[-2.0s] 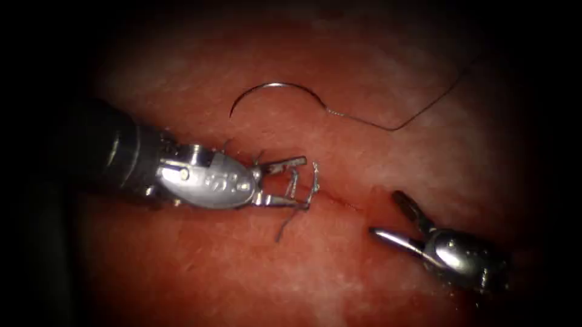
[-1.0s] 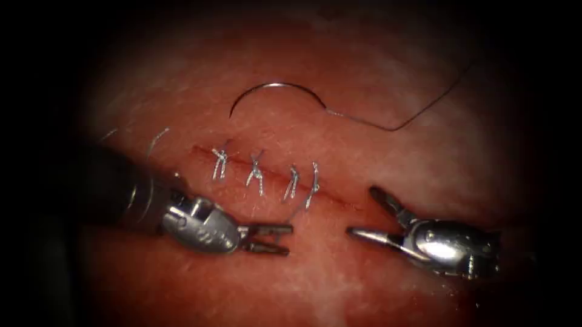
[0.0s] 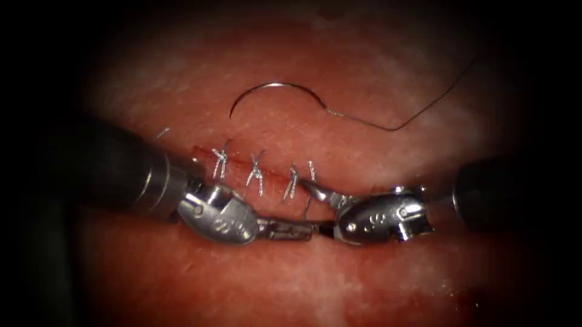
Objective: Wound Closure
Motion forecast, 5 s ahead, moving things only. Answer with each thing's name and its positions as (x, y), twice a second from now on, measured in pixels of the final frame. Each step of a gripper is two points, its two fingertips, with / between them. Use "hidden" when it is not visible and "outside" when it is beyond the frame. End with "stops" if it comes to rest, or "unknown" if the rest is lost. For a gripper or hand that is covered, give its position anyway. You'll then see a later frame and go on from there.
short blue suture piece: (306, 218) (306, 221) (306, 224) (306, 226) (305, 227) (259, 224) (183, 217) (125, 163) (123, 174) stops
left gripper: (312, 230)/(311, 237) (314, 230)/(312, 239) (316, 234)/(315, 242) (316, 235)/(315, 244) (316, 237)/(315, 246) (269, 229)/(268, 239) (189, 216)/(189, 225) (126, 134)/(133, 171) (103, 130)/(125, 206) (112, 127)/(136, 205) (184, 89)/(215, 156)
right gripper: (301, 182)/(293, 224) (291, 173)/(280, 217) (279, 170)/(269, 210) (273, 177)/(267, 203) (266, 185)/(265, 196) (296, 187)/(290, 207) (351, 184)/(335, 231) (357, 184)/(342, 232) (358, 187)/(342, 235) (371, 196)/(352, 244) (376, 217)/(359, 267)

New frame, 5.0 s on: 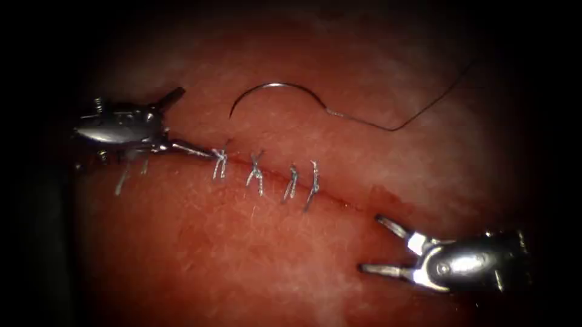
curved suture needle: (276, 91) (276, 91) (276, 91) (284, 96) (293, 102) (301, 107) (323, 138) (335, 161) (332, 173) (332, 179) (340, 179)
long blue suture thread: (409, 111) (409, 111) (409, 111) (411, 101) (413, 91) (416, 81) (424, 98) (429, 114) (428, 126) (431, 136) (440, 149)
left gripper: (184, 89)/(215, 156) (277, 86)/(291, 115) (258, 89)/(271, 123) (274, 95)/(283, 120) (290, 101)/(295, 117) (306, 107)/(306, 114) (329, 137)/(330, 144) (343, 160)/(344, 167) (342, 172)/(343, 178) (341, 179)/(342, 185) (325, 169)/(339, 195)
right gripper: (376, 217)/(359, 267) (371, 231)/(354, 279) (367, 235)/(351, 284) (371, 227)/(353, 276) (375, 219)/(354, 267) (378, 211)/(356, 259) (396, 167)/(370, 214) (396, 133)/(367, 180) (369, 113)/(337, 162) (350, 117)/(326, 154) (347, 136)/(339, 152)

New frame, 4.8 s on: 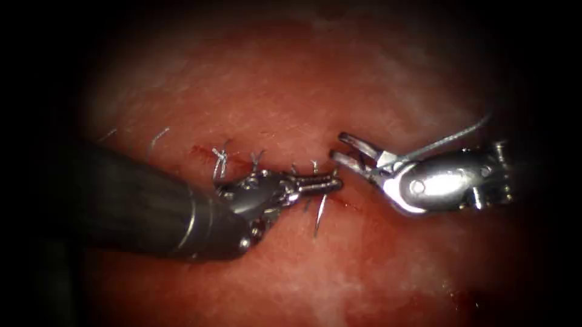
curved suture needle: (335, 182) (349, 174) (358, 170) (367, 166) (365, 165) (357, 166) (350, 167) (352, 171) (358, 174) (348, 185) (339, 200)
long blue suture thread: (436, 144) (446, 158) (445, 167) (445, 176) (445, 181) (445, 184) (445, 187) (448, 193) (453, 197) (442, 198) (426, 206)
left gripper: (341, 181)/(342, 186) (300, 152)/(336, 207) (313, 183)/(339, 228) (327, 215)/(342, 249) (329, 225)/(342, 261) (325, 222)/(340, 265) (321, 220)/(339, 269) (321, 219)/(339, 270) stops
right gripper: (340, 135)/(330, 153) (357, 136)/(352, 151) (364, 135)/(359, 149) (371, 134)/(366, 147) (368, 134)/(363, 146) (359, 134)/(354, 147) (351, 136)/(346, 148) (354, 140)/(348, 151) (358, 143)/(353, 155) (348, 155)/(342, 166) (336, 176)/(330, 187)

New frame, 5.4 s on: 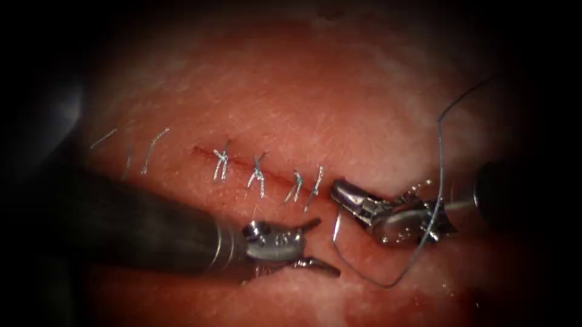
curved suture needle: (340, 206) (341, 209) (342, 206) (343, 202) (341, 204) (342, 205) (351, 198) (357, 192) (363, 188) (362, 184) (357, 181)
long blue suture thread: (427, 200) (429, 191) (430, 181) (431, 170) (424, 163) (426, 163) (446, 169) (458, 174) (460, 178) (456, 165) (449, 139)
left gripper: (320, 220)/(340, 274) (318, 219)/(337, 275) (320, 219)/(339, 274) (321, 218)/(340, 272) (322, 218)/(341, 273) (326, 219)/(344, 268) (332, 221)/(345, 259) (331, 225)/(344, 261) (330, 225)/(344, 263) (329, 225)/(343, 265) (326, 226)/(340, 267)
right gripper: (336, 181)/(331, 192) (337, 186)/(332, 197) (338, 184)/(333, 194) (339, 181)/(333, 192) (335, 184)/(330, 195) (336, 184)/(331, 195) (348, 172)/(342, 184) (357, 162)/(351, 175) (364, 159)/(358, 172) (366, 152)/(361, 164) (366, 143)/(362, 154)

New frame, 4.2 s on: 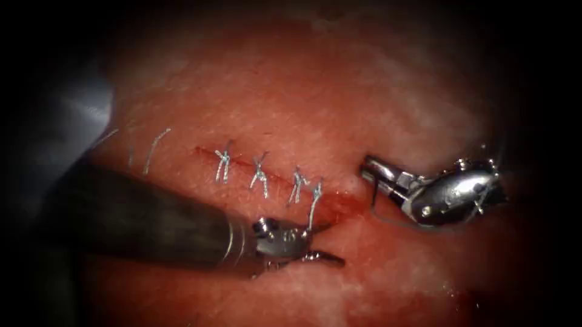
curved suture needle: (366, 186) (360, 183) (355, 179) (349, 185) (338, 203) (331, 210) (335, 204) (338, 198) (336, 215) (335, 227) (339, 213)
long blue suture thread: (461, 180) (453, 154) (446, 129) (443, 106) (437, 92) (422, 86) (414, 81) (406, 77) (378, 85) (374, 93) (384, 86)
left gripper: (330, 225)/(345, 263) (328, 226)/(342, 266) (325, 226)/(338, 268) (321, 227)/(333, 271) (310, 231)/(321, 276) (300, 234)/(310, 281) (301, 235)/(311, 282) (303, 236)/(312, 283) (303, 239)/(311, 285) (309, 239)/(311, 287) (332, 233)/(330, 282)
right gripper: (366, 158)/(361, 171) (366, 149)/(361, 160) (366, 139)/(362, 150) (358, 146)/(355, 156) (341, 172)/(334, 189) (334, 178)/(324, 203) (340, 164)/(333, 181) (346, 151)/(343, 160) (335, 168)/(331, 178) (340, 181)/(335, 193) (387, 166)/(375, 191)

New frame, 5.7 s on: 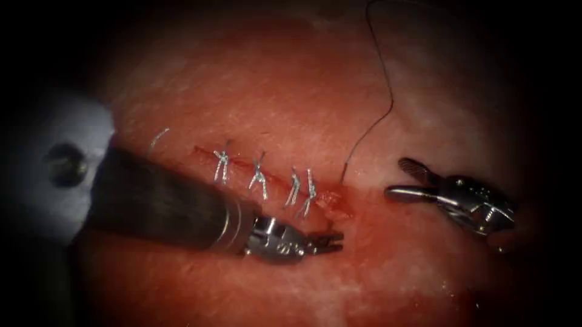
curved suture needle: (337, 197) (343, 255) (353, 231) (357, 212) (361, 216) (363, 217) (367, 216) (372, 215) (367, 208) (362, 207) (362, 207)
long blue suture thread: (380, 75) (362, 98) (370, 103) (378, 117) (387, 122) (407, 137) (412, 141) (417, 145) (418, 146) (414, 149) (408, 152)
left gripper: (344, 235)/(343, 246) (363, 284)/(364, 298) (369, 270)/(368, 284) (372, 255)/(370, 269) (374, 261)/(372, 274) (371, 260)/(369, 272) (351, 240)/(349, 250) (331, 221)/(330, 229) (337, 207)/(336, 212) (338, 204)/(337, 207) (338, 202)/(337, 205)
right gripper: (399, 162)/(386, 192) (390, 166)/(376, 197) (382, 186)/(376, 219) (369, 196)/(369, 225) (358, 192)/(361, 213) (344, 196)/(346, 205) (353, 188)/(354, 198) (363, 180)/(362, 190) (365, 171)/(363, 181) stops

